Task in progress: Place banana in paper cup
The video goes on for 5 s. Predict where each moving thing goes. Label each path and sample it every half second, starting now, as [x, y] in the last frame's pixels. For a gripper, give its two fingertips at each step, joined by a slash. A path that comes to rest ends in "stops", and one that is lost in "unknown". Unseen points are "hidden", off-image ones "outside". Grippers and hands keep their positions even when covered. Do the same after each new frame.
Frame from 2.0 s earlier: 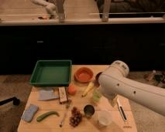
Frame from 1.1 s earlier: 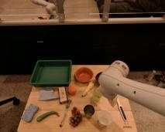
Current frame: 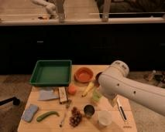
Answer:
robot's right gripper: [113, 105]/[96, 91] [112, 104]/[94, 91] [103, 100]/[84, 92] [98, 97]/[79, 91] [93, 95]/[75, 90] [92, 95]/[75, 90] [92, 95]/[75, 90] [90, 90]/[74, 85] [92, 89]/[77, 82] [91, 89]/[76, 83] [90, 89]/[75, 84]

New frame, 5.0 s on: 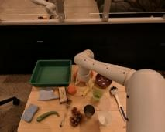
robot's right gripper: [90, 89]/[75, 84] [91, 90]/[76, 85] [92, 91]/[77, 87] [95, 92]/[80, 87] [95, 92]/[80, 87] [93, 92]/[78, 89] [91, 92]/[79, 90] [87, 91]/[84, 90] [86, 90]/[85, 90] [85, 90]/[84, 90] [84, 90]/[83, 90]

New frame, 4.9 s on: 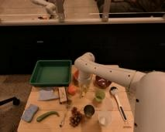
yellow banana: [85, 89] [86, 89] [87, 89] [90, 89] [90, 89] [92, 89] [95, 91] [99, 94] [103, 97] [103, 98] [104, 98]
robot's right gripper: [84, 90]/[83, 90] [85, 91]/[84, 90] [85, 90]/[84, 90] [89, 91]/[88, 91] [89, 91]/[88, 91] [89, 91]/[87, 91] [92, 93]/[91, 92] [97, 96]/[96, 96] [100, 99]/[99, 99] stops

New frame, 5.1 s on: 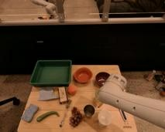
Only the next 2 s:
yellow banana: [104, 98] [107, 99] [110, 102] hidden hidden
robot's right gripper: [102, 100]/[100, 100] [104, 100]/[103, 100] [108, 104]/[106, 104] [109, 108]/[108, 108] [109, 111]/[107, 111]

